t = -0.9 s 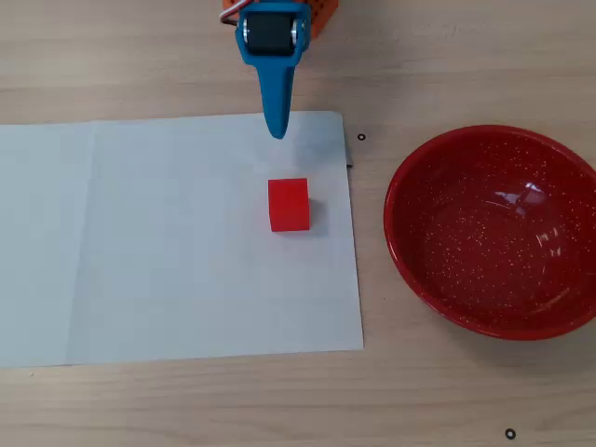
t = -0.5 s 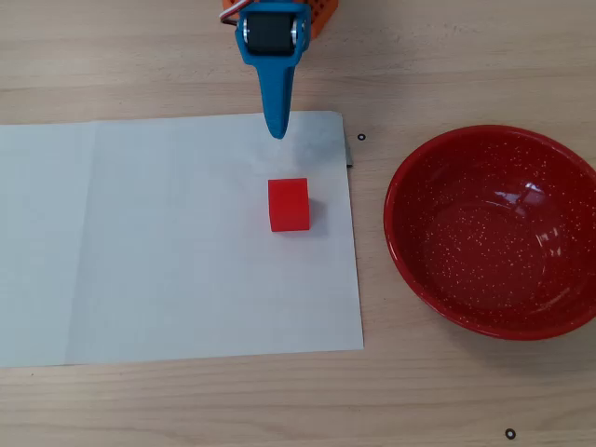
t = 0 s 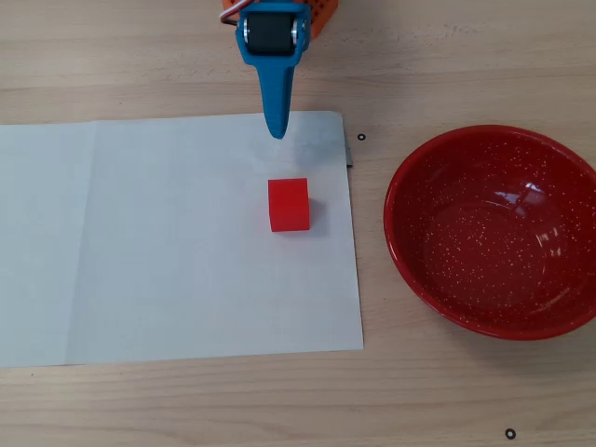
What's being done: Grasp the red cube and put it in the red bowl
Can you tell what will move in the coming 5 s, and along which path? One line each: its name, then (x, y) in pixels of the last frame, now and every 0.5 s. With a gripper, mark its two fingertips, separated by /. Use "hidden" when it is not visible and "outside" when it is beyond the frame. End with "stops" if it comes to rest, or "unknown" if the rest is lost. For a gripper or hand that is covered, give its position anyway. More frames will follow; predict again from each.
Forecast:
blue gripper: (278, 138)/(278, 134) (274, 112)/(275, 110) (269, 140)/(271, 125) (264, 168)/(267, 141) (260, 197)/(264, 156) (280, 224)/(282, 168) (283, 244)/(285, 178) (288, 261)/(288, 187) (288, 251)/(288, 188) (288, 241)/(288, 189) (287, 230)/(289, 187)

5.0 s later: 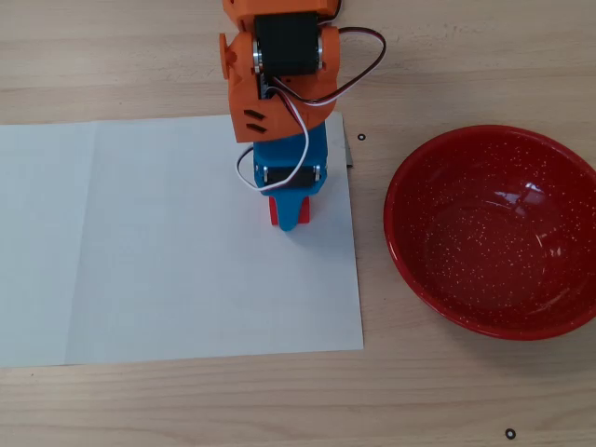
red cube: (290, 197) (294, 176) (333, 172) (403, 224) (474, 276) (481, 269) stops
blue gripper: (287, 230)/(289, 187) (291, 209)/(293, 164) (335, 199)/(331, 152) (425, 218)/(396, 170) (514, 237)/(461, 187) (484, 169)/(469, 157) (412, 86)/(409, 82) (328, 76)/(327, 73) (304, 95)/(303, 92) (295, 117)/(295, 113) (287, 138)/(287, 134)

